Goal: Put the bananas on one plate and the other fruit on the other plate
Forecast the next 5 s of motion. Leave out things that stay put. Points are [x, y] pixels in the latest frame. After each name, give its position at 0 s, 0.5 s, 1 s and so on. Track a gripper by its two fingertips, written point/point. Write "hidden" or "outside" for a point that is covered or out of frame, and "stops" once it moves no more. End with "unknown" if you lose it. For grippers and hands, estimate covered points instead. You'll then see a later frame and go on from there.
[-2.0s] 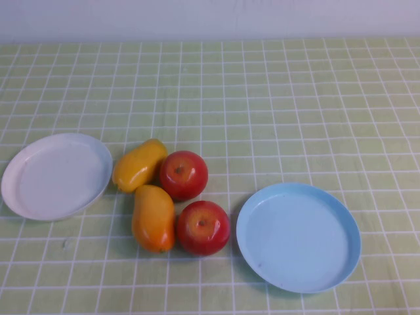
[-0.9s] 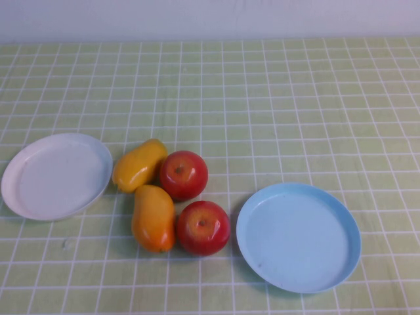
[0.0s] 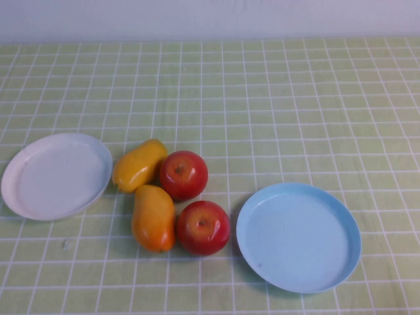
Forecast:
red apple: [203, 228] [203, 228] [203, 228] [203, 228] [203, 228] [207, 227] [210, 226] [176, 199] [142, 171] [45, 175] [45, 184]
robot's left gripper: outside [19, 225]/[19, 225] [141, 209]/[141, 209] [192, 234]/[193, 235] [197, 201]/[228, 239] [189, 204]/[218, 241] [192, 210]/[220, 246] [195, 213]/[218, 243] [114, 161]/[144, 190] [23, 168]/[59, 181] [25, 161]/[67, 176]

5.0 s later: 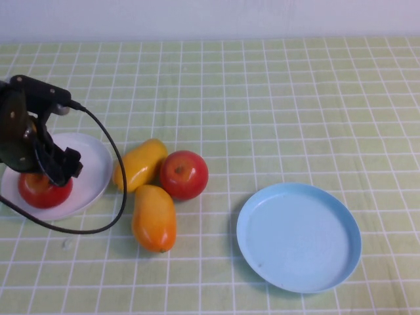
red apple: [45, 184] [46, 183] [49, 182] [49, 182] [49, 182] [49, 182] [49, 182] [49, 182] [49, 182] [39, 184] [28, 187]
red apple: [184, 175] [184, 175] [184, 175] [184, 175] [183, 175] [182, 174] [181, 172] [148, 161] [95, 143] [80, 145] [74, 153]
robot's left gripper: [25, 161]/[67, 176] [76, 130]/[115, 146] [160, 149]/[195, 175] [172, 145]/[206, 170] [169, 152]/[202, 175] [171, 157]/[203, 180] [172, 156]/[201, 177] [154, 129]/[185, 152] [68, 120]/[104, 139] [73, 137]/[106, 151] [57, 138]/[91, 153]

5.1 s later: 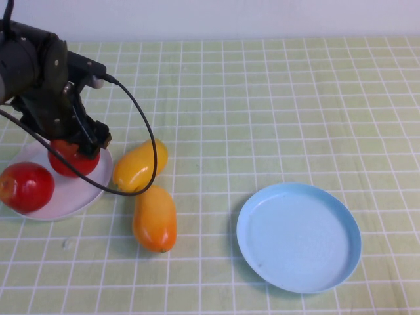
red apple: [26, 187] [29, 188] [35, 188] stops
red apple: [73, 154] [80, 161] stops
robot's left gripper: [58, 138]/[92, 153] [54, 139]/[93, 155] [52, 119]/[82, 130] [28, 175]/[28, 175] outside/[0, 225] outside outside outside stops

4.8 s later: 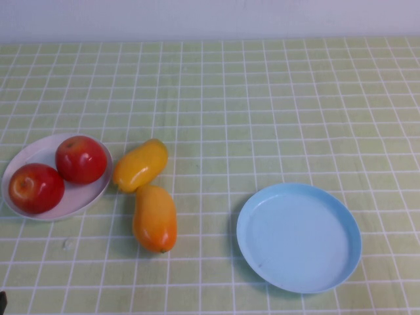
orange mango: [154, 219] [154, 219] [154, 219] [154, 219] [156, 218] [160, 216] [198, 211] [290, 245] [279, 248] [270, 240] [266, 239]
robot's right gripper: outside outside [289, 188]/[289, 188] [148, 202]/[174, 193] [128, 203]/[170, 191] [137, 217]/[171, 206] [167, 209]/[203, 194] [256, 234]/[292, 222] [249, 235]/[290, 222] [212, 185]/[256, 174] [129, 159]/[169, 159]

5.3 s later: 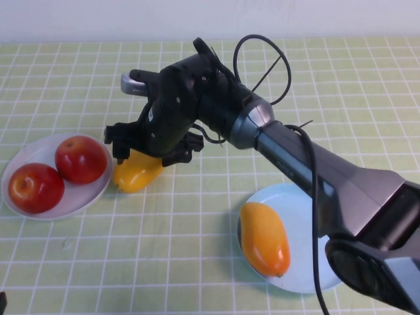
yellow mango: [140, 165] [142, 155] [144, 148] [146, 142] [171, 140] [210, 140] [275, 177] [312, 210] [320, 227] [334, 226] [333, 226]
robot's right gripper: [120, 157]/[159, 160] [123, 167]/[160, 169] [126, 167]/[155, 164] [139, 170]/[167, 165] [127, 131]/[158, 122] [208, 164]/[243, 150] [310, 217]/[346, 214] [303, 235]/[336, 232] [295, 245]/[343, 239] [386, 246]/[394, 245] outside

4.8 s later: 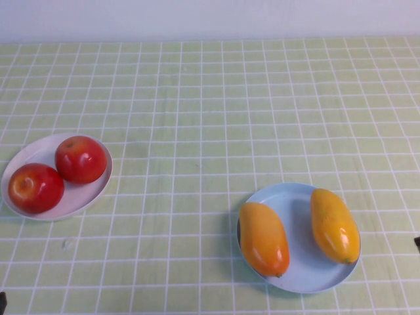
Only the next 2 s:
yellow mango: [335, 226] [331, 226] [326, 227] stops

